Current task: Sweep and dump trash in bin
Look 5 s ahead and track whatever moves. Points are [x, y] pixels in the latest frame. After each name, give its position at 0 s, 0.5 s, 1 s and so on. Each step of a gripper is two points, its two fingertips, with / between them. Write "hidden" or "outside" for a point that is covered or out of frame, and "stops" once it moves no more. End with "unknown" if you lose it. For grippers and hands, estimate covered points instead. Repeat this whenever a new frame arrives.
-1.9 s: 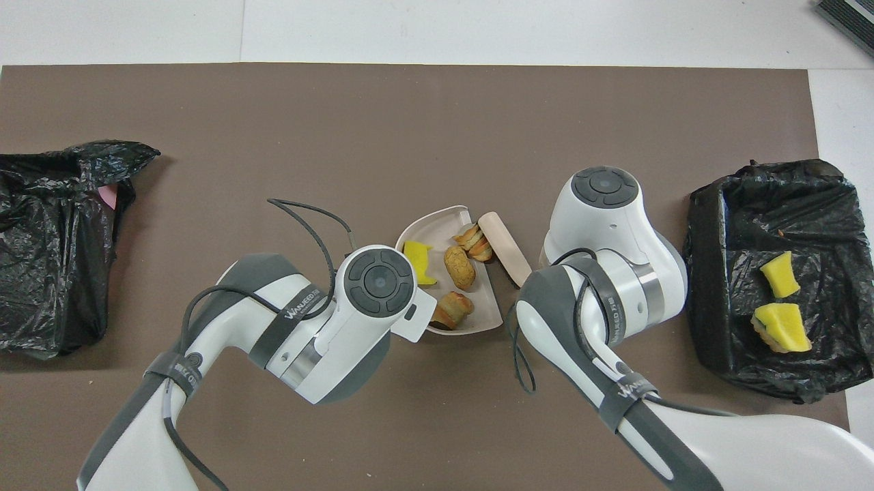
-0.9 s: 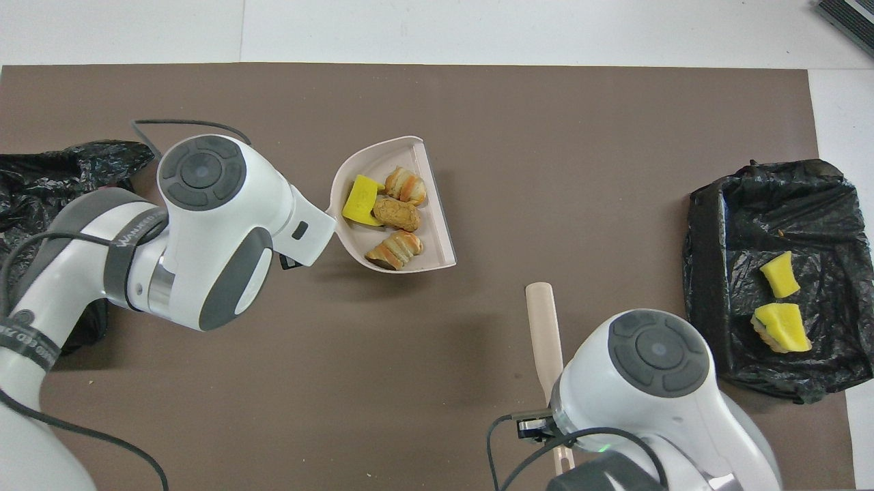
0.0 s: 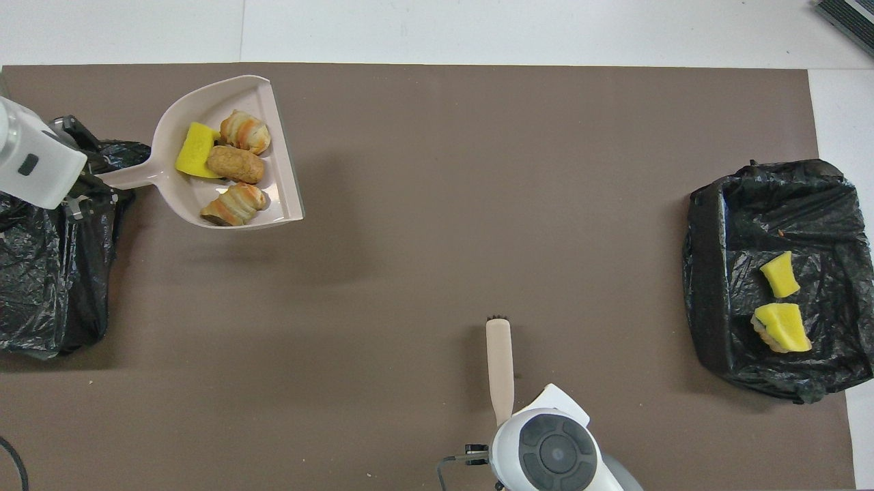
beige dustpan: [205, 157] [108, 188] [11, 220] [0, 225] [1, 225] hidden hidden hidden [10, 202] [37, 173] [102, 170]
beige hand brush: [504, 402] [499, 404] [495, 406] [487, 409] stops
yellow sponge piece: [198, 150] [103, 173] [7, 195] hidden hidden [0, 235] [1, 245] hidden hidden hidden hidden
round striped croissant: [246, 132] [149, 162] [52, 192] hidden hidden [20, 210] [22, 215] [22, 215] [22, 215] hidden [22, 215]
brown nugget: [235, 164] [135, 196] [35, 228] hidden hidden [52, 231] stops
long striped croissant: [235, 205] [132, 238] [29, 271] hidden hidden [20, 276] stops
robot's left gripper: [123, 193]/[118, 174] [39, 204]/[36, 184] outside outside outside outside outside outside outside outside [121, 244]/[98, 242]
robot's right gripper: [513, 451]/[498, 452] [508, 450]/[493, 451] [507, 450]/[492, 451] [498, 455]/[483, 457] [513, 450]/[465, 454] [522, 401]/[470, 402] [560, 327]/[506, 324] [637, 255]/[580, 245] [794, 218]/[724, 212] outside/[814, 239] outside/[814, 260]

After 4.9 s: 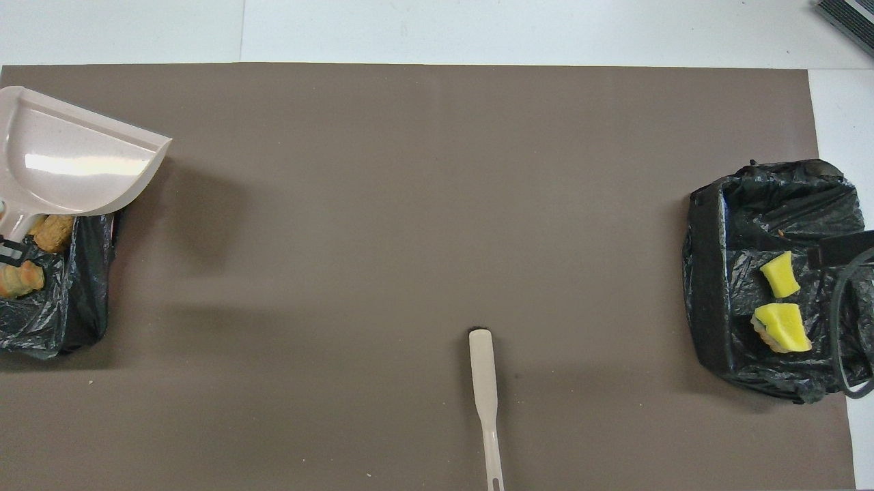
beige dustpan: [68, 169] [230, 174] [327, 179] [397, 192] [434, 199] [453, 203] [462, 205] stops
robot's left gripper: [81, 247]/[58, 243] [256, 251]/[234, 253] [367, 265]/[347, 265] [433, 270]/[415, 270] [450, 265]/[433, 266] [471, 266]/[454, 267] [473, 246]/[423, 251] [408, 206]/[357, 221] [362, 188]/[311, 199] [277, 166]/[223, 172] [181, 180]/[124, 175]

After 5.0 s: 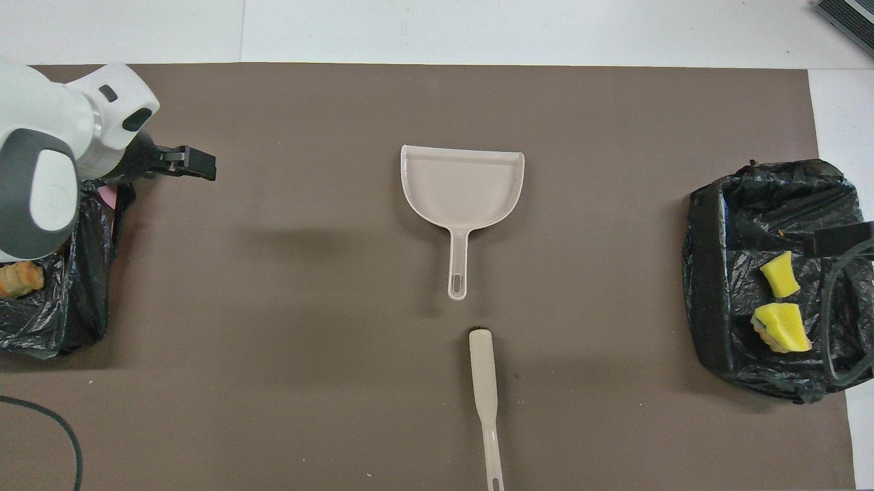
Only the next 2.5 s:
robot's left gripper: [174, 183]/[117, 177] [118, 198]/[55, 188] [92, 233]/[21, 225] [90, 247]/[17, 242] [75, 257]/outside [73, 259]/outside

